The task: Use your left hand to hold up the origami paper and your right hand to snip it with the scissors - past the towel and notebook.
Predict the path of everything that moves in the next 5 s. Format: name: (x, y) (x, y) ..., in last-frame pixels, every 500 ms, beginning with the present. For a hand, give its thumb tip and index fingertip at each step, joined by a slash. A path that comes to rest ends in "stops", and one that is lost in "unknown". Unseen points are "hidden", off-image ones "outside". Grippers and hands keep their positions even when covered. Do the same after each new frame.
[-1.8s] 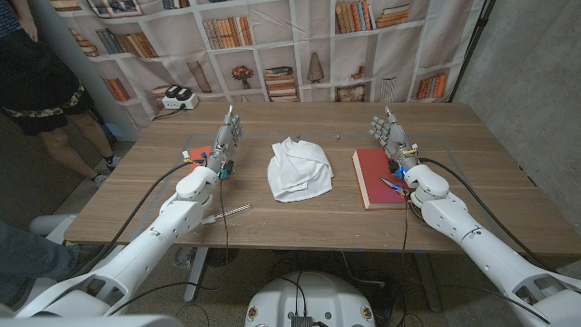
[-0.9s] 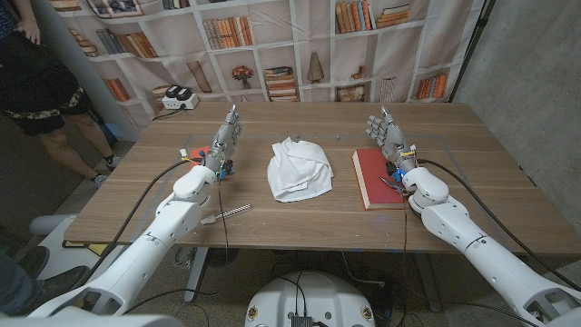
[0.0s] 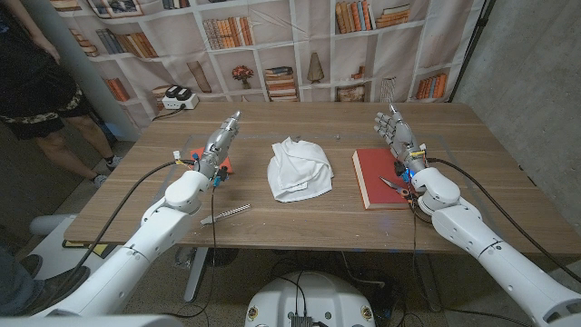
left robot hand: (239, 112)/(233, 117) (231, 114)/(225, 117) (225, 120)/(219, 119) (219, 127)/(212, 121) (212, 135)/(198, 125) (212, 145)/(190, 128) (210, 154)/(188, 132) (211, 157)/(191, 136) (210, 160)/(192, 138) (208, 162)/(192, 140) (206, 164)/(192, 143)
right robot hand: (391, 104)/(378, 114) (388, 107)/(376, 116) (383, 109)/(372, 119) (379, 112)/(368, 123) (375, 114)/(366, 124) (373, 115)/(363, 126) stops

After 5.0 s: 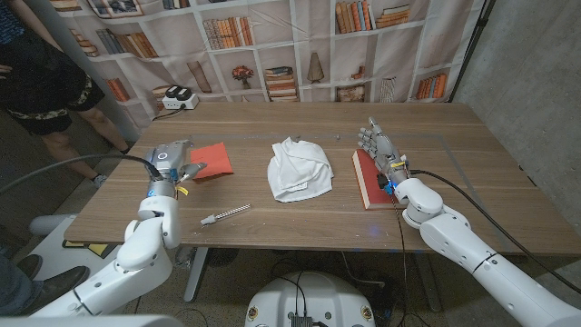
orange origami paper: (210, 161) (210, 161) (210, 161) (210, 161) (210, 161) (210, 161) (210, 161) (210, 161) (207, 160) (210, 155) (223, 149)
left robot hand: (206, 164)/(192, 143) (203, 171)/(194, 148) (202, 175)/(199, 154) (205, 177)/(208, 160) (205, 178)/(208, 162) (204, 178)/(207, 164) (202, 178)/(205, 166) (201, 177)/(204, 168) (200, 173)/(203, 167) (203, 166)/(208, 161) (214, 158)/(221, 152)

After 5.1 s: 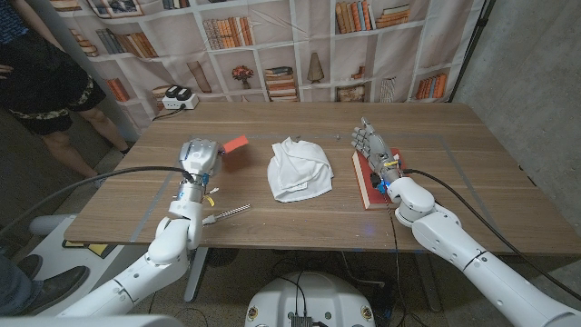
orange origami paper: (226, 147) (243, 140) (261, 133) (273, 133) (282, 133) (286, 133) (291, 134) (300, 134) (306, 134) (312, 134) (316, 134)
left robot hand: (216, 156)/(223, 151) (232, 149)/(240, 145) (249, 141)/(256, 139) (259, 141)/(267, 139) (267, 141)/(275, 139) (271, 141)/(279, 139) (276, 141)/(284, 139) (284, 141)/(292, 140) (290, 141)/(298, 139) (295, 140)/(303, 139) (299, 140)/(307, 138)
right robot hand: (363, 118)/(355, 129) (366, 118)/(358, 128) (369, 117)/(361, 126) (379, 116)/(370, 124) (390, 117)/(380, 124) (404, 124)/(394, 129) (417, 137)/(410, 138) (426, 150)/(426, 147) (433, 163)/(438, 155) (436, 175)/(448, 162) (438, 185)/(454, 168)

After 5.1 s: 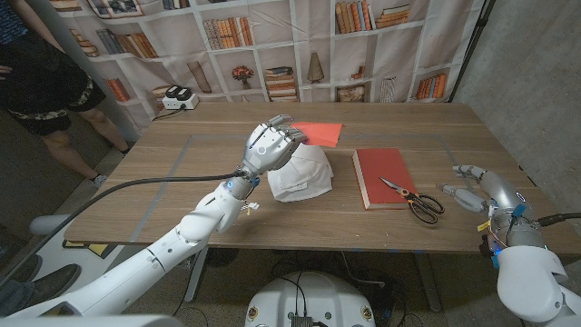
right robot hand: (437, 186)/(453, 168) (430, 187)/(444, 170) (425, 190)/(438, 175) (424, 196)/(434, 182) (419, 200)/(433, 186) (419, 201)/(432, 188) (418, 204)/(430, 192) (418, 206)/(429, 193) (418, 208)/(428, 194) (418, 209)/(426, 196) (419, 210)/(425, 197)

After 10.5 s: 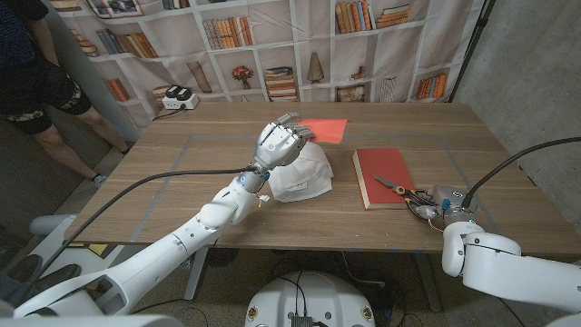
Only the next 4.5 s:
black and orange scissors: (411, 197) (411, 197) (412, 197) (411, 196) (412, 195) (414, 193) (415, 189) (415, 184) (415, 180) (416, 178)
right robot hand: (415, 210)/(421, 195) (414, 210)/(420, 195) (413, 211)/(420, 195) (413, 211)/(421, 195) (412, 210)/(422, 194) (414, 206)/(422, 193) (414, 201)/(422, 191) (412, 196)/(421, 188) (409, 191)/(420, 185) (410, 189)/(420, 183)

